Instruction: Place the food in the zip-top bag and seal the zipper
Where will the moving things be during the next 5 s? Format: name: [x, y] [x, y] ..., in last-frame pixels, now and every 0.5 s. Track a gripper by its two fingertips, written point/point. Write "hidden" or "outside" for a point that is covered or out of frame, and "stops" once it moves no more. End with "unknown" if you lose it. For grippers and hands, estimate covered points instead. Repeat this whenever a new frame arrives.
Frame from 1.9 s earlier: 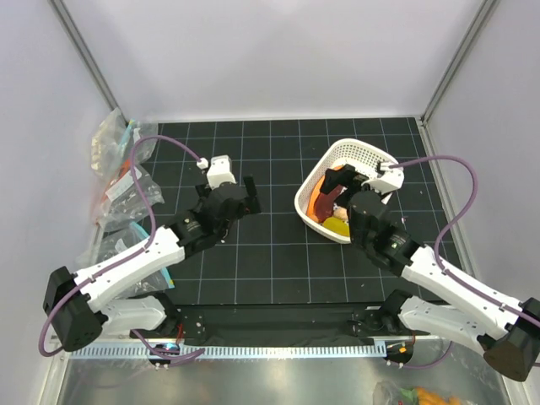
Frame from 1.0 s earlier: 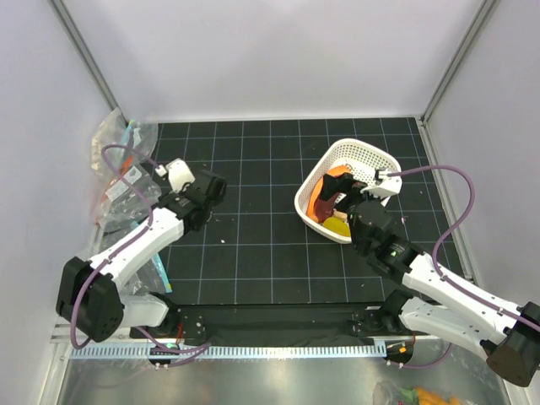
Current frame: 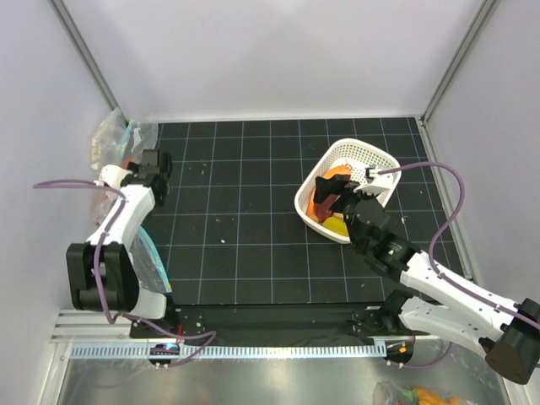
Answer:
clear zip-top bag with orange zipper: [127, 196] [125, 194] [167, 188] [258, 183] [265, 188] [273, 195] [277, 198] [285, 210] [284, 224] [274, 245] [276, 244]
robot's left gripper: [140, 212]/[148, 184] [139, 210]/[139, 210] [189, 198]/[189, 197] [254, 204]/[254, 204] [250, 202]/[250, 202] [256, 203]/[256, 203] [266, 209]/[266, 209] [257, 205]/[268, 209] [241, 202]/[263, 205] [230, 200]/[251, 202] [238, 202]/[255, 204]
robot's right gripper: [318, 177]/[348, 183] [319, 177]/[348, 182] [317, 178]/[346, 182] [316, 179]/[345, 183] [316, 179]/[346, 182] [313, 180]/[343, 182] [311, 182]/[339, 183] [323, 183]/[324, 183] [298, 192]/[299, 192] [276, 211]/[277, 211] [276, 212]/[276, 211]

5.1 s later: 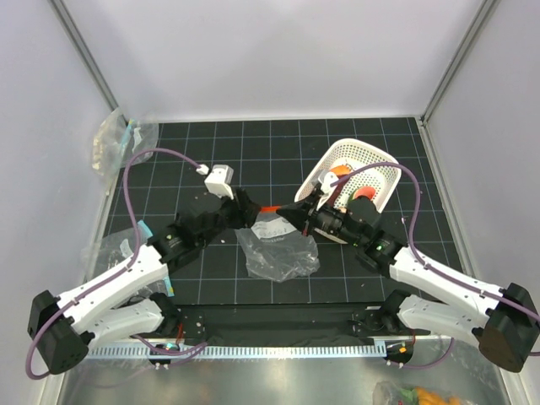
clear zip-top bag with orange zipper: [277, 244] [292, 230] [293, 231] [292, 232] [294, 237] [296, 236] [292, 241] [289, 244] [286, 246] [288, 247] [288, 242]
robot's left gripper: [244, 204]/[259, 206] [248, 206]/[268, 209] [251, 204]/[274, 214] [254, 204]/[272, 219] [270, 216]/[270, 216] [266, 216]/[267, 217] [230, 203]/[259, 202] [231, 214]/[248, 199] [243, 222]/[258, 206] [251, 212]/[252, 211] [242, 217]/[255, 202]
robot's right gripper: [278, 209]/[278, 208] [287, 200]/[287, 199] [287, 200]/[288, 199] [284, 204]/[285, 203] [278, 210]/[281, 207] [276, 208]/[287, 199] [282, 201]/[282, 200] [279, 210]/[280, 210] [273, 216]/[274, 216] [269, 219]/[270, 219] [277, 210]/[277, 210]

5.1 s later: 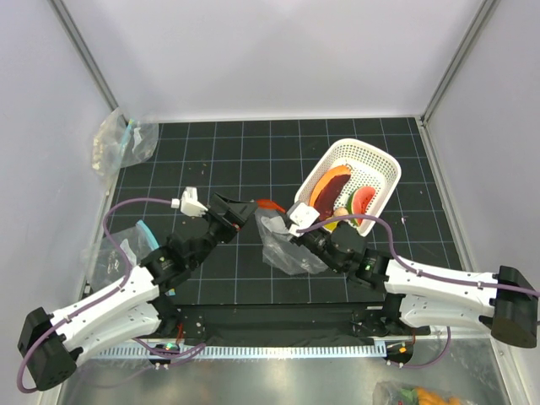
clear zip-top bag with orange zipper: [288, 241] [289, 243] [285, 239] [286, 240] [287, 241] [280, 247] [253, 238] [253, 233] [249, 230] [246, 229] [244, 224]
robot's left gripper: [243, 218]/[255, 203] [243, 218]/[256, 203] [245, 217]/[254, 205] [248, 221]/[258, 210] [251, 222]/[261, 213] [256, 218]/[256, 217] [246, 208]/[246, 208] [241, 206]/[241, 206] [247, 206]/[247, 206] [248, 208]/[248, 208] [243, 204]/[243, 204]
robot's right gripper: [278, 209]/[278, 208] [264, 223]/[264, 222] [267, 219]/[268, 219] [268, 218]/[269, 218] [266, 222]/[266, 222] [260, 227]/[265, 220] [260, 232]/[279, 211] [262, 225]/[284, 205] [267, 210]/[287, 197] [252, 215]/[264, 207] [254, 212]/[274, 202]

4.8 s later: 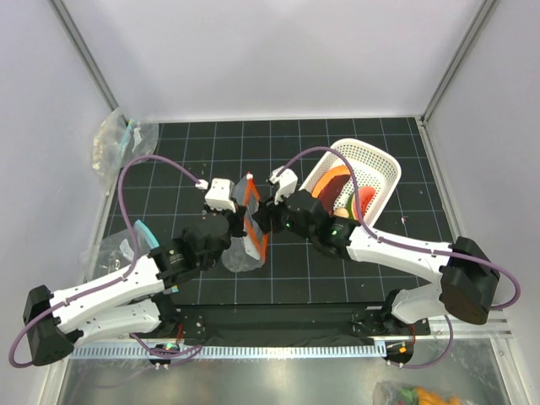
clear zip-top bag with orange zipper: [245, 225] [242, 222] [246, 217] [248, 212] [249, 206] [244, 200] [235, 201] [236, 201] [238, 206] stops
watermelon slice: [361, 205] [361, 205] [361, 205] [361, 205] [361, 205] [361, 205] [361, 205] [361, 205] [361, 205] [358, 203] [347, 196]
robot's left gripper: [244, 206]/[244, 206] [244, 203]/[244, 203] [240, 205]/[264, 209] [254, 214]/[276, 219] [252, 209]/[253, 210] [232, 200]/[233, 200] [234, 202]/[235, 202] [239, 205]/[240, 205] [244, 208]/[244, 208] stops
robot's right gripper: [253, 215]/[267, 207] [259, 209]/[268, 203] [267, 210]/[267, 210] [270, 205]/[271, 205] [278, 201]/[278, 201] [279, 204]/[285, 203] [272, 207]/[292, 203] [272, 202]/[297, 196] [303, 183]/[329, 186] [338, 186]/[361, 203] [322, 189]/[345, 203]

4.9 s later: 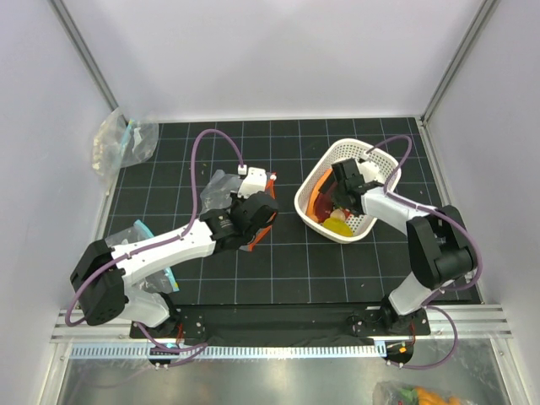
orange and dark red meat slab: [327, 194] [317, 186] [321, 190] [324, 193] [323, 194] [323, 194] [323, 192] [322, 186] [309, 179] [281, 226] [278, 237]
white perforated basket: [348, 191] [337, 183] [341, 188] [343, 191] [343, 191] [343, 191] [341, 194] stops
watermelon slice: [350, 198] [338, 191] [342, 195] [345, 197] [354, 201] stops
yellow starfruit: [337, 227] [327, 219] [332, 224] [336, 227] stops
small beige garlic bulb: [338, 215] [327, 207] [333, 213] [337, 216] [339, 216] [339, 216] [338, 213] stops
robot's right gripper: [326, 191]/[349, 206] [313, 184]/[333, 197] [335, 193]/[356, 211] [338, 186]/[359, 203] [315, 181]/[337, 195] [319, 183]/[338, 197] [329, 192]/[331, 194] [332, 182]/[334, 183] [315, 173]/[317, 173] [279, 217]/[280, 216] [278, 227]/[280, 226]

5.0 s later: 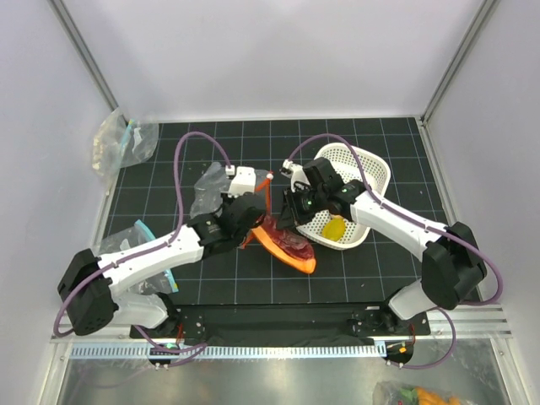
clear zip-top bag with orange zipper: [232, 200] [251, 208] [251, 217] [240, 214] [224, 211] [213, 213] [209, 214] [211, 214] [234, 211] [252, 209] [251, 209]
orange and dark red meat slab: [278, 237] [280, 230] [269, 232] [255, 228] [239, 224] [231, 225] [228, 226] [225, 226] [237, 216] [247, 211] [245, 207]
robot's left gripper: [240, 204]/[240, 204] [271, 217]/[271, 217] [264, 214]/[265, 214] [252, 208]/[252, 208] [230, 203]/[231, 203] [218, 203]/[218, 203] [217, 204]/[217, 204] [222, 206]/[222, 206] [240, 211]/[240, 211] [266, 217]/[267, 217] [277, 219]/[277, 219]
robot's right gripper: [278, 227]/[280, 226] [286, 213]/[288, 213] [284, 204]/[297, 205] [277, 214]/[293, 210] [265, 227]/[285, 221] [258, 230]/[280, 229] [248, 235]/[269, 237] [252, 242]/[253, 242] [264, 226]/[265, 225] [273, 222]/[274, 222] [272, 227]/[274, 226]

